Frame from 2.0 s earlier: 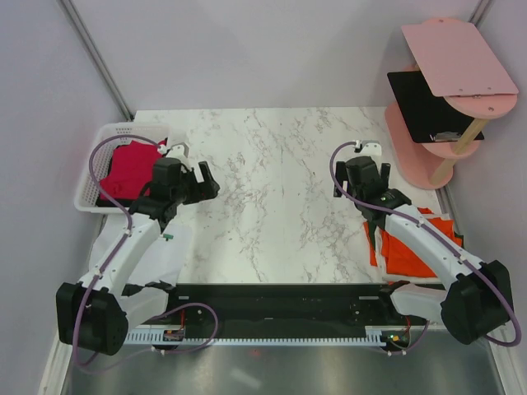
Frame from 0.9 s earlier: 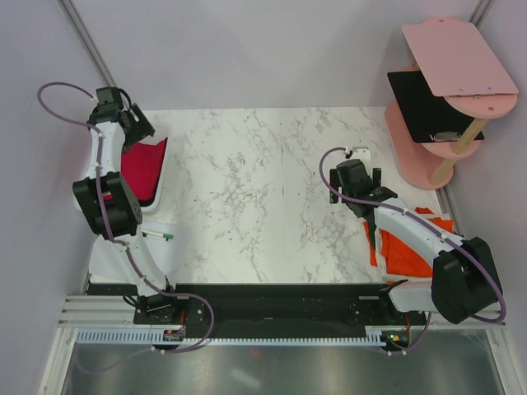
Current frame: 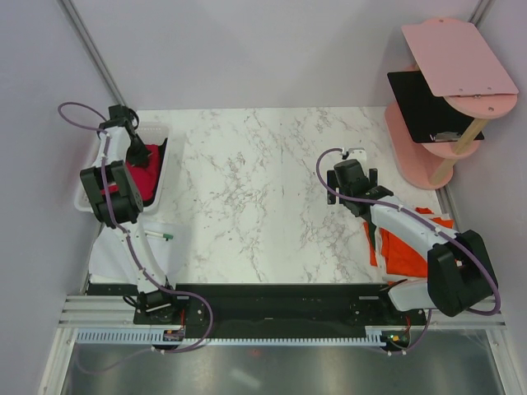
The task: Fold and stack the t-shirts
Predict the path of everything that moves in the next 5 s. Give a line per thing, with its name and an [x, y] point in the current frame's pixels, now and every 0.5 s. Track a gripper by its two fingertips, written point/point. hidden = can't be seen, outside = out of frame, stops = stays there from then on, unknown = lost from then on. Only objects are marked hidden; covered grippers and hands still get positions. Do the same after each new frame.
red t-shirt: [132, 170] [148, 132] [274, 141] [258, 214] [258, 214] [258, 214] [257, 211] [313, 161] [340, 158] [317, 175] [290, 194]
robot's left gripper: [146, 167]/[146, 167] [145, 104]/[145, 104] [240, 109]/[240, 109] [230, 204]/[244, 197] [222, 184]/[240, 177] [221, 187]/[239, 180] [216, 193]/[235, 187] [207, 192]/[227, 187] [195, 190]/[216, 184] [182, 182]/[203, 176] [171, 187]/[195, 178]
robot's right gripper: [336, 194]/[363, 194] [337, 194]/[365, 193] [349, 182]/[377, 186] [331, 186]/[358, 187] [297, 220]/[316, 217] [285, 245]/[300, 244] [286, 234]/[286, 234] [358, 106]/[358, 106] [385, 56]/[385, 56] [260, 144]/[260, 144] [206, 223]/[225, 202]

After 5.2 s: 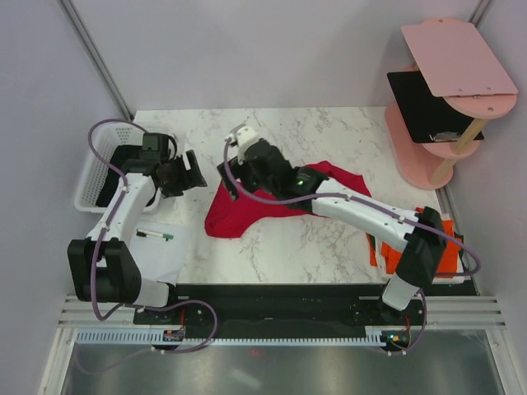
red t-shirt: [284, 198] [284, 198] [284, 198] [283, 196] [278, 187] [276, 180] [279, 181] [273, 210] [269, 208] [259, 206] [254, 206]
robot's left gripper: [183, 192]/[205, 184] [210, 193]/[228, 187] [222, 183]/[233, 180] [228, 180]/[228, 180] [211, 152]/[211, 152] [209, 153]/[209, 153] [204, 154]/[204, 154] [197, 149]/[197, 149] [191, 150]/[191, 150] [165, 145]/[165, 145] [167, 146]/[167, 146]
robot's right gripper: [224, 185]/[248, 168] [274, 167]/[300, 160] [296, 158]/[324, 154] [312, 162]/[338, 163] [311, 175]/[333, 179] [314, 171]/[314, 171] [320, 147]/[320, 147] [314, 234]/[337, 232] [323, 197]/[349, 200] [321, 174]/[342, 183] [322, 172]/[326, 173]

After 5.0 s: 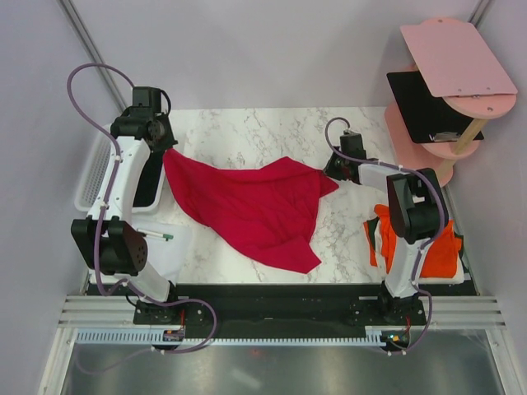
red t-shirt: [254, 206] [254, 202] [257, 210] [257, 212] [257, 212] [257, 212] [257, 212] [258, 212] [262, 205] [271, 181] [253, 188]
robot's left gripper: [168, 146]/[168, 146] [170, 152]/[170, 152] [170, 163]/[170, 163] [172, 170]/[172, 170] [171, 170]/[171, 170] [172, 172]/[172, 172] [172, 174]/[172, 174] [172, 174]/[172, 174] [171, 159]/[171, 159] [157, 129]/[157, 129] [102, 136]/[102, 136]
robot's right gripper: [324, 172]/[324, 172] [334, 141]/[334, 141] [336, 223]/[355, 228] [321, 201]/[340, 208] [315, 183]/[328, 189] [322, 180]/[333, 186] [320, 184]/[328, 188] [327, 185]/[327, 185] [337, 150]/[337, 150] [361, 117]/[361, 117] [431, 137]/[431, 137]

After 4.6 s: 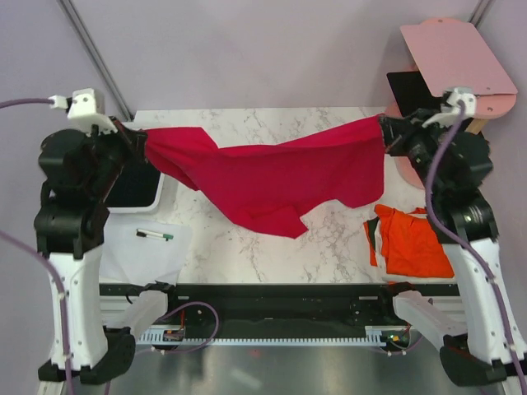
red t-shirt: [273, 174] [244, 193] [252, 200] [260, 207] [263, 205] [265, 211] [266, 216] [267, 219] stops
robot's left gripper: [144, 131]/[144, 131] [88, 133]/[88, 133] [167, 83]/[167, 83] [204, 128]/[204, 128] [204, 118]/[204, 118] [210, 148]/[210, 148] [197, 175]/[197, 175] [191, 189]/[191, 189] [188, 216]/[202, 214] [193, 195]/[211, 193] [216, 198]/[216, 198]
robot's right gripper: [381, 115]/[381, 115] [435, 144]/[435, 144] [379, 139]/[379, 139] [339, 159]/[339, 159] [344, 139]/[344, 139] [345, 152]/[345, 152] [347, 158]/[347, 158] [348, 162]/[348, 162] [346, 177]/[353, 179] [341, 165]/[365, 172] [340, 166]/[364, 172]

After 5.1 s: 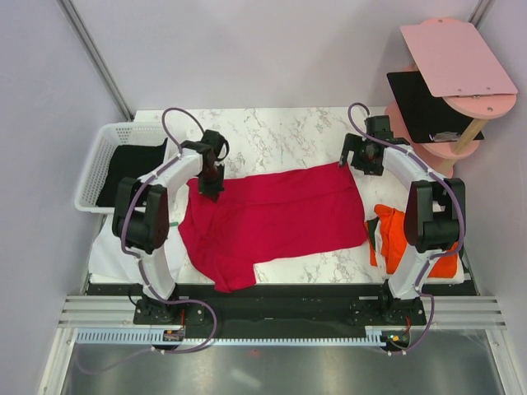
red t-shirt: [268, 221] [268, 221] [268, 221] [268, 221] [268, 221] [268, 221] [268, 221] [270, 200] [273, 184] stops
robot's left gripper: [217, 201]/[217, 201] [224, 205]/[224, 205] [229, 206]/[229, 206] [228, 204]/[228, 204] [232, 222]/[232, 222] [217, 195]/[217, 195] [214, 197]/[214, 197] [220, 166]/[220, 166] [218, 164]/[218, 164] [198, 188]/[223, 183] [198, 216]/[222, 211]
robot's right gripper: [340, 166]/[364, 172] [340, 167]/[364, 173] [340, 167]/[363, 173] [339, 169]/[362, 175] [338, 169]/[362, 175] [336, 168]/[336, 168] [332, 176]/[332, 176] [336, 162]/[336, 162] [340, 151]/[340, 151] [338, 159]/[364, 162] [358, 202]/[366, 206]

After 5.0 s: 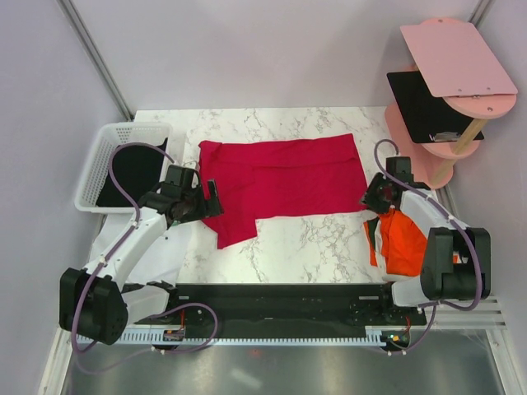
red t-shirt: [273, 183] [273, 183] [273, 183] [272, 182] [271, 181] [271, 181] [271, 181] [271, 178] [273, 169] stops
black clipboard: [435, 107] [435, 107] [435, 107] [435, 107] [435, 107] [435, 107] [435, 107] [435, 107] [435, 106] [427, 104] [419, 97]
robot's left gripper: [198, 216]/[222, 211] [198, 217]/[223, 211] [199, 217]/[223, 211] [214, 233]/[224, 231] [218, 247]/[227, 247] [215, 247]/[226, 247] [219, 247]/[219, 247] [216, 223]/[216, 223] [210, 180]/[210, 180] [217, 161]/[217, 161] [218, 156]/[218, 156]
robot's right gripper: [358, 202]/[366, 206] [356, 210]/[362, 216] [367, 207]/[368, 207] [365, 194]/[365, 194] [362, 187]/[362, 187] [361, 187]/[361, 187] [361, 187]/[361, 187] [365, 181]/[365, 181] [363, 163]/[363, 163] [357, 159]/[357, 159] [350, 159]/[362, 168]

